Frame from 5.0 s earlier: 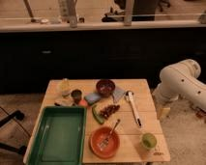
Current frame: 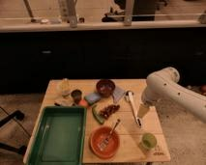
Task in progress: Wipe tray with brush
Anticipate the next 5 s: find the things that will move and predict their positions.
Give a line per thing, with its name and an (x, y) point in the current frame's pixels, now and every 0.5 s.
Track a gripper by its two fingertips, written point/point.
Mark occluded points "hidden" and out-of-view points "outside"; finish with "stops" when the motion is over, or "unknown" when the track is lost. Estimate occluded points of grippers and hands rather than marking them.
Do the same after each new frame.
robot's right gripper: (138, 117)/(143, 97) (137, 118)/(143, 99) (137, 120)/(144, 102) (137, 122)/(145, 104) (137, 123)/(145, 105) (137, 124)/(144, 106) (137, 124)/(144, 107) (137, 124)/(143, 107) (136, 125)/(142, 107) stops

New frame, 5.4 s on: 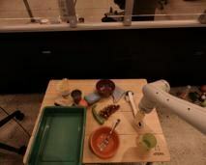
robot's right gripper: (134, 123)/(142, 108) (131, 119)/(141, 106) (128, 121)/(139, 108) (129, 120)/(138, 109) (128, 120)/(138, 109) (130, 119)/(137, 109) (129, 120)/(138, 107) (131, 118)/(138, 106) (130, 121)/(137, 108) (130, 121)/(137, 106) (130, 119)/(134, 109)

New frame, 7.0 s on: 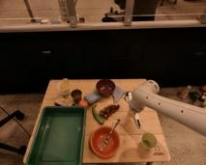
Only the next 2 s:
robot's right gripper: (126, 120)/(133, 103) (125, 118)/(134, 102) (125, 118)/(137, 106) (129, 116)/(136, 110) (133, 114)/(134, 113)

